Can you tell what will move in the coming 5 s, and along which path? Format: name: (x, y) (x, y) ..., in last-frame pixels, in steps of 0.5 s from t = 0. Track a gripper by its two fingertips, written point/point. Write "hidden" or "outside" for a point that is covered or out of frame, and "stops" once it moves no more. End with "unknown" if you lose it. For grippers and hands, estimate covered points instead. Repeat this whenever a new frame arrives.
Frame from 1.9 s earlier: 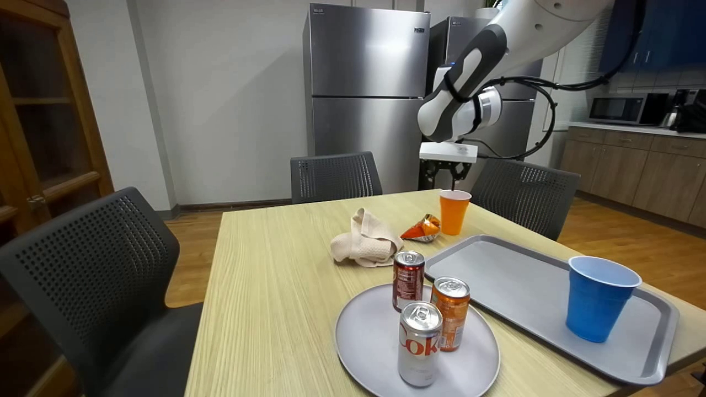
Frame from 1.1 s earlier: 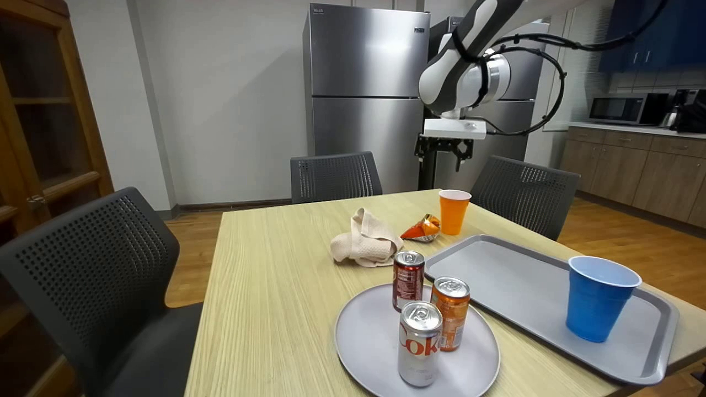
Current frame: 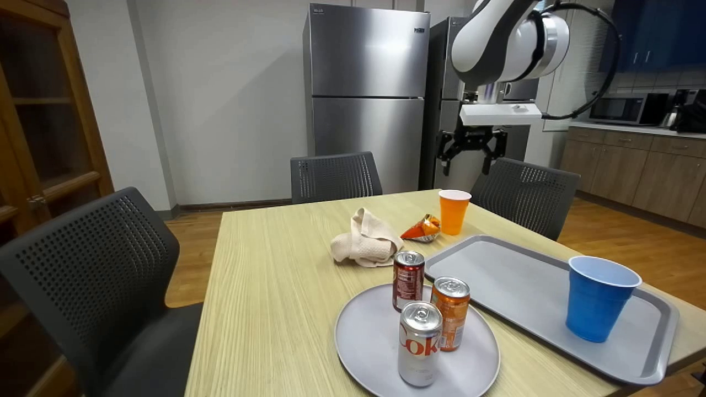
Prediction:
gripper: (484, 173)/(448, 176) (504, 176)/(466, 181) (521, 183)/(481, 189) (536, 196)/(493, 202) (547, 208)/(502, 214) (561, 220)/(513, 227) (582, 235)/(532, 245) (601, 253)/(547, 263) (612, 268)/(556, 277) (613, 278)/(557, 287) (594, 283)/(568, 287)

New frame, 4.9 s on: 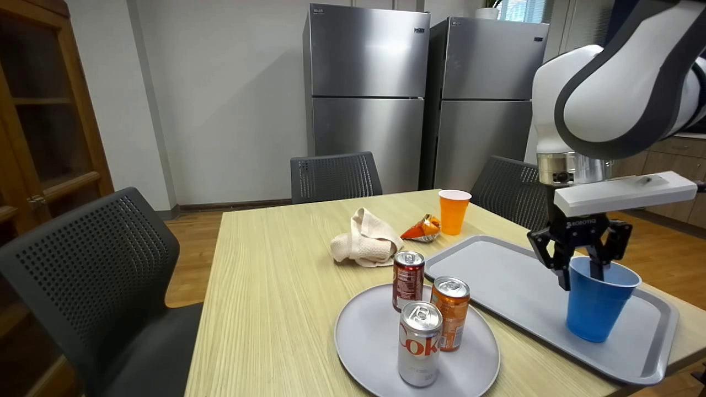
blue plastic cup: (599, 298) (600, 294) (578, 271) (556, 233) (550, 217) (539, 212) (525, 216) (518, 218) stops
gripper: (597, 283)/(566, 288) (576, 279)/(574, 279) (557, 257)/(554, 257) (538, 221)/(536, 221) (534, 206)/(532, 206) (525, 202)/(524, 202) (513, 206)/(511, 206) (517, 203)/(503, 203) (521, 194)/(488, 194) (510, 182)/(477, 182) (498, 174)/(464, 176)

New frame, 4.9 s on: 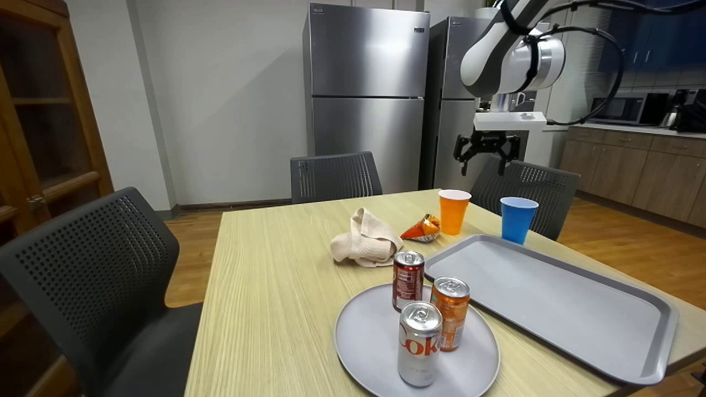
gripper: (500, 175)/(466, 176) (482, 174)/(448, 177) (467, 172)/(432, 177) (448, 176)/(411, 182) (438, 182)/(400, 190) (420, 195)/(377, 204) (415, 208)/(368, 220) (424, 228)/(377, 241) (424, 245)/(379, 256) (423, 253)/(378, 261) (425, 260)/(380, 267)

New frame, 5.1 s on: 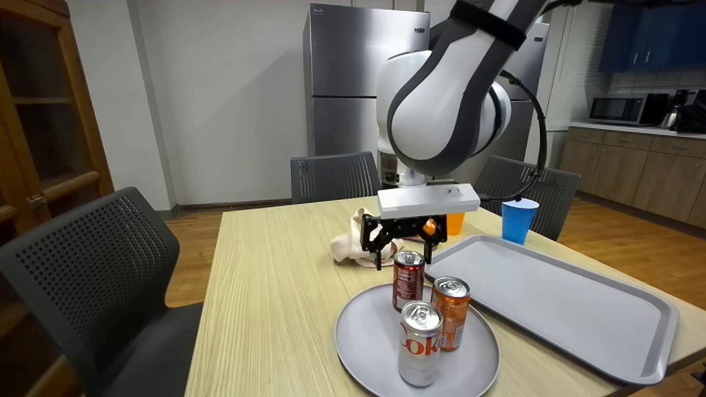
dark red soda can: (408, 281) (408, 281) (407, 275) (405, 269) (406, 261) (426, 246) (454, 241) (483, 237) (506, 238) (515, 243) (515, 246)
gripper: (425, 261)/(380, 268) (424, 268)/(380, 275) (420, 271)/(386, 276) (419, 271)/(391, 274) (418, 252)/(390, 255) (437, 239)/(410, 241) (465, 234)/(440, 237) (496, 231)/(471, 232) (521, 232)/(495, 233) (531, 238)/(505, 239) (532, 235)/(500, 236)

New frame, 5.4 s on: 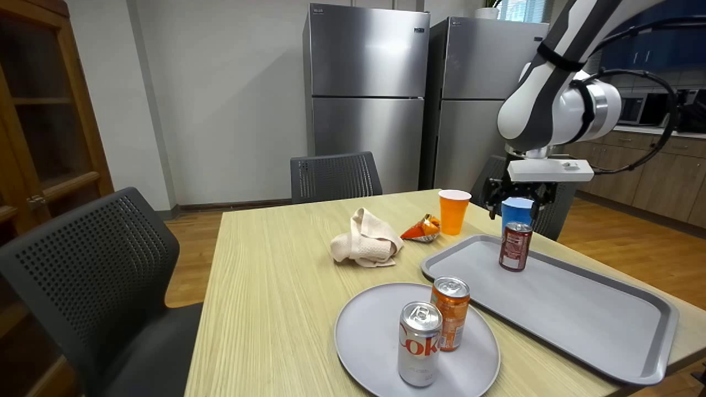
gripper: (531, 218)/(494, 219) (521, 202)/(484, 205) (506, 201)/(467, 205) (497, 205)/(453, 210) (483, 212)/(437, 220) (471, 226)/(421, 233) (473, 242)/(423, 251) (473, 256)/(422, 267) (475, 267)/(424, 279) (476, 280)/(424, 291) (471, 288)/(419, 296)

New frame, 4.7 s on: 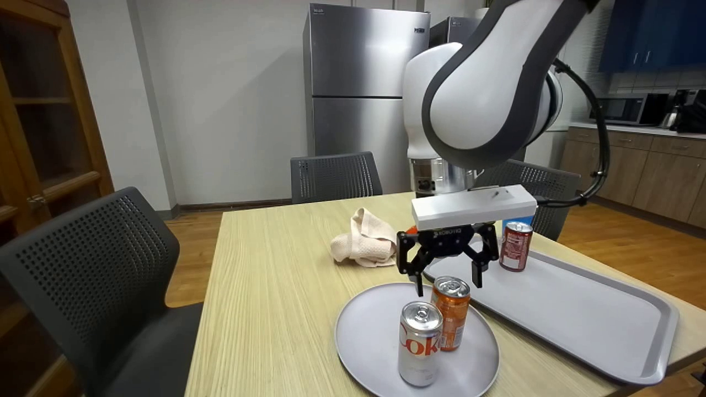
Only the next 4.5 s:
gripper: (474, 284)/(422, 294) (471, 289)/(419, 297) (469, 298)/(429, 304) (470, 297)/(434, 302) (471, 270)/(436, 275) (484, 250)/(451, 254) (488, 247)/(451, 252) (487, 245)/(440, 252) (485, 261)/(437, 269) (485, 281)/(436, 288)

